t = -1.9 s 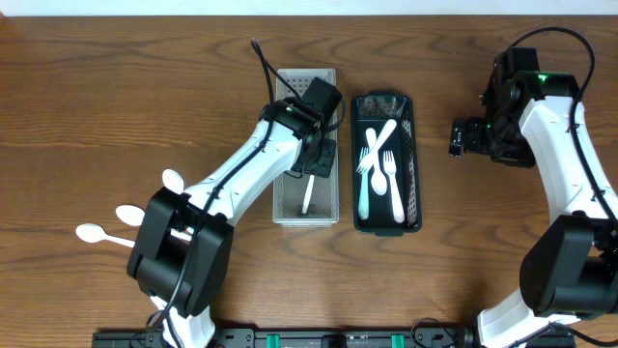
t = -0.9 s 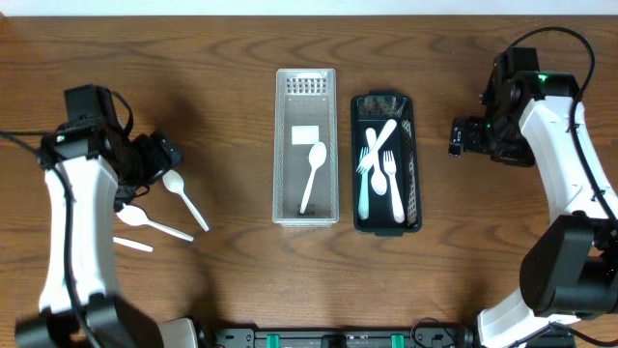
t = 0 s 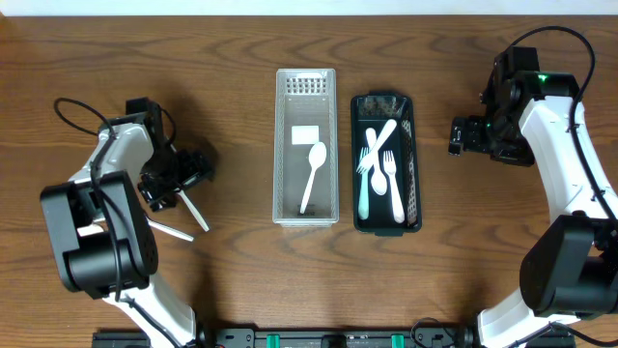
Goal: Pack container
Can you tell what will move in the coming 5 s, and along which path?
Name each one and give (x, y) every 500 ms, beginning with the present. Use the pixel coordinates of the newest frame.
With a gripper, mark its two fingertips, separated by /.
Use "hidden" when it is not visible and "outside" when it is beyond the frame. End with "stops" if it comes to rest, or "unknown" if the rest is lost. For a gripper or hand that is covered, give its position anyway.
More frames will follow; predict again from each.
white plastic spoon: (184, 197) (184, 197) (187, 196) (191, 195) (211, 185) (244, 175) (306, 170) (319, 176) stops
robot's left gripper: (173, 205)/(209, 182) (181, 201)/(201, 189) (186, 199)/(197, 192) (190, 196)/(193, 195) (192, 200)/(193, 199) (258, 151)/(259, 151) (322, 155)/(323, 156) (288, 156)/(327, 164) (96, 193)/(134, 148) (125, 240)/(148, 198) (133, 238)/(158, 199)

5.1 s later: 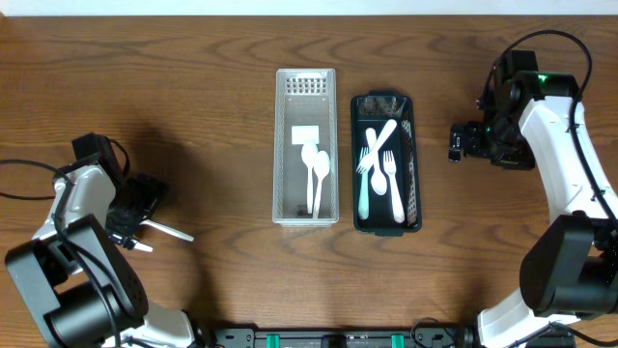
white plastic spoon: (151, 222) (151, 222) (151, 222) (152, 223) (183, 197) (276, 159) (302, 162) (307, 176) stops
robot's left gripper: (135, 239)/(160, 201) (138, 237)/(162, 201) (148, 231)/(157, 217) (153, 225)/(154, 224) (169, 205)/(170, 204) (296, 134)/(297, 134) (305, 159)/(312, 161) (270, 146)/(292, 152) (67, 214)/(106, 166) (85, 266)/(101, 219) (95, 262)/(111, 219)

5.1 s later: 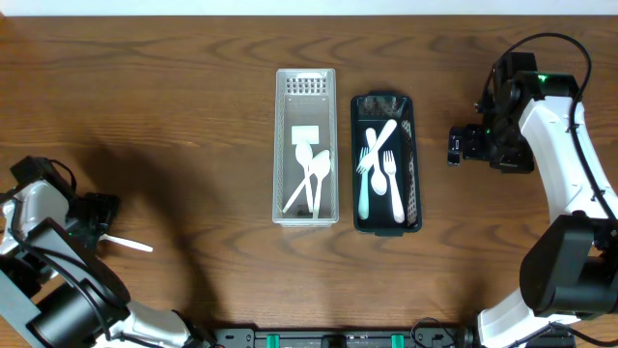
white plastic spoon: (110, 238) (110, 238) (112, 236) (115, 233) (190, 196) (284, 150) (309, 171) (318, 181) stops
robot's left gripper: (95, 261)/(112, 219) (100, 252)/(117, 212) (107, 238)/(111, 229) (110, 234)/(111, 233) (163, 195)/(164, 195) (288, 136)/(290, 136) (307, 161)/(316, 164) (268, 139)/(310, 150) (130, 102)/(187, 88) (114, 112)/(169, 95) (121, 177)/(179, 161)
robot's right gripper: (451, 162)/(499, 169) (451, 162)/(499, 169) (451, 162)/(499, 169) (451, 162)/(499, 169) (451, 161)/(499, 168) (451, 161)/(499, 168) (451, 161)/(499, 168) (451, 159)/(499, 167) (430, 77)/(481, 78) (446, 67)/(501, 67) (477, 150)/(538, 154)

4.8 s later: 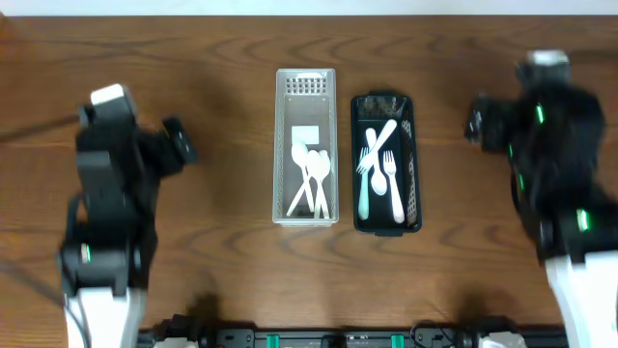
robot's left gripper: (112, 133)/(171, 116) (126, 223)/(180, 205) (133, 238)/(185, 221) (137, 252)/(188, 235) (137, 252)/(188, 236) (137, 252)/(188, 236) (137, 252)/(188, 236) (137, 252)/(188, 236) (140, 230)/(194, 219) (163, 197)/(216, 197) (164, 196)/(217, 197)
robot's right gripper: (478, 90)/(542, 93) (461, 201)/(516, 204) (442, 213)/(494, 210) (442, 213)/(493, 210) (450, 214)/(504, 211) (451, 189)/(505, 188) (448, 193)/(500, 193) stops

